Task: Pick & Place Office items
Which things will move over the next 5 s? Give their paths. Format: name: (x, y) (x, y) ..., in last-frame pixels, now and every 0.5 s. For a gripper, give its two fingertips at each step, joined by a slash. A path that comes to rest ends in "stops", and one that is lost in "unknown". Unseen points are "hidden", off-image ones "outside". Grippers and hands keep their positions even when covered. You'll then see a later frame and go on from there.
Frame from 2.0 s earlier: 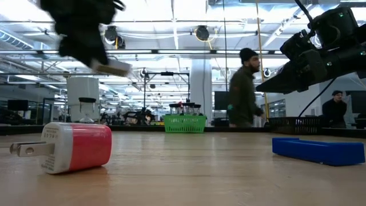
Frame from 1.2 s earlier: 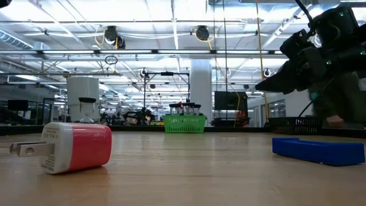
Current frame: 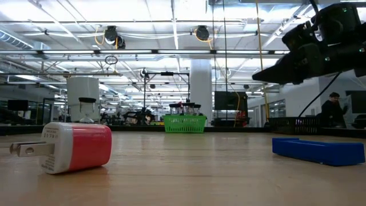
robot's left gripper: outside (136, 23)/(136, 23) (143, 63)/(143, 63) (129, 84)/(130, 84) (101, 108)/(113, 102) (74, 115)/(85, 112) (64, 114)/(76, 114) (58, 123)/(76, 126) (69, 133)/(79, 134) (78, 130)/(89, 131) (84, 134)/(92, 135)
robot's right gripper: (252, 76)/(252, 76) (251, 69)/(251, 69) stops

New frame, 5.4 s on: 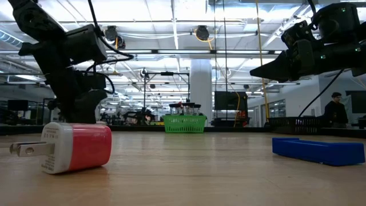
green and white USB charger: (96, 128) (136, 92) (168, 65) (191, 47) (198, 43) (199, 44) (199, 44) (202, 48) (231, 64) (262, 87) (284, 109)
robot's left gripper: (90, 132)/(96, 133) (134, 102)/(138, 97) (161, 79)/(162, 68) (187, 50)/(184, 32) (193, 54)/(191, 36) (193, 54)/(191, 36) (192, 54)/(190, 36) (192, 53)/(187, 24) (178, 59)/(178, 42) (166, 54)/(166, 46) (166, 55)/(166, 51)
robot's right gripper: (250, 72)/(250, 72) (250, 74)/(250, 74) (231, 73)/(229, 75) (226, 43)/(213, 46) (206, 41)/(194, 40) (202, 40)/(194, 39) (197, 45)/(189, 43) (196, 43)/(191, 42) (211, 57)/(210, 57) (276, 89)/(282, 89) (284, 109)/(291, 109)

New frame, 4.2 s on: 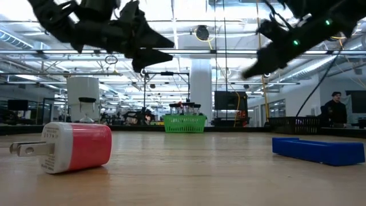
green and white USB charger: (249, 73) (271, 96) (289, 115) (288, 118) stops
blue rectangular plastic case: (318, 151) (318, 151) (318, 151) (318, 151) (318, 151) (318, 151) (318, 151) (318, 151) (318, 151) (320, 151) (334, 151)
robot's left gripper: (173, 57)/(174, 45) (166, 55)/(166, 49) (166, 57)/(166, 52) (165, 59)/(166, 55) (164, 64)/(165, 59) (171, 66)/(171, 66) (177, 68)/(177, 68) (177, 69)/(177, 69) (177, 70)/(177, 69) (177, 71)/(177, 71) (177, 73)/(177, 72)
robot's right gripper: (240, 74)/(243, 73) (284, 102)/(291, 102) (284, 112)/(293, 112) (281, 111)/(295, 112) (277, 94)/(278, 94) (270, 92)/(271, 92) (286, 92)/(288, 92) (297, 96)/(324, 110) (312, 132)/(343, 142) (327, 156)/(361, 162) (358, 156)/outside

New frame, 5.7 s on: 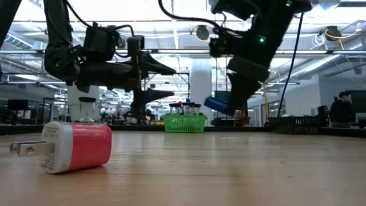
blue rectangular plastic case: (221, 106) (197, 100) (191, 97) (191, 97) (191, 97) hidden hidden hidden hidden hidden hidden
robot's left gripper: (174, 93)/(175, 72) (188, 108)/(196, 88) (193, 99)/(198, 88) (194, 96)/(196, 92) (192, 98)/(193, 94) (126, 60)/(125, 53) outside outside outside outside (22, 85)/(21, 85)
robot's right gripper: (230, 114)/(233, 111) (206, 109)/(207, 105) (199, 104)/(200, 101) (206, 92)/(209, 84) (240, 87)/(243, 86) (253, 83)/(253, 83) (254, 81)/(254, 81) (254, 81)/(254, 81) (254, 83)/(254, 83) stops

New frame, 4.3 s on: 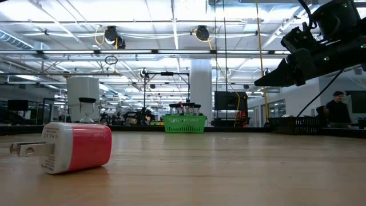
clear hourglass with black caps: (87, 116) (87, 116) (87, 116) (87, 116) (87, 116) (87, 116) (87, 116) (104, 99) (150, 87) (169, 94) (173, 100)
robot's left gripper: outside outside (83, 86)/(84, 85) (85, 74)/(90, 72) (84, 90)/(95, 89) (84, 100)/(93, 100) (81, 109)/(88, 110) (99, 95)/(105, 94) (152, 82)/(158, 80) (166, 94)/(172, 93) (172, 97)/(178, 96)

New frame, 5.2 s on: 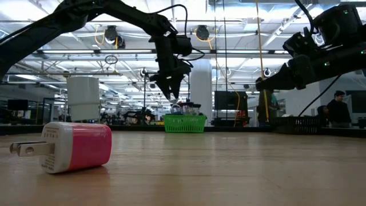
clear hourglass with black caps: (174, 103) (174, 107) (173, 111) (172, 114) stops
robot's left gripper: (170, 99)/(177, 98) (169, 103)/(177, 102) (169, 108)/(177, 108) (168, 104)/(177, 104) (167, 90)/(173, 89) (171, 101)/(171, 101) (174, 102)/(174, 102) (174, 89)/(174, 89) (185, 78)/(185, 78) (166, 69)/(166, 69) (150, 61)/(151, 60)

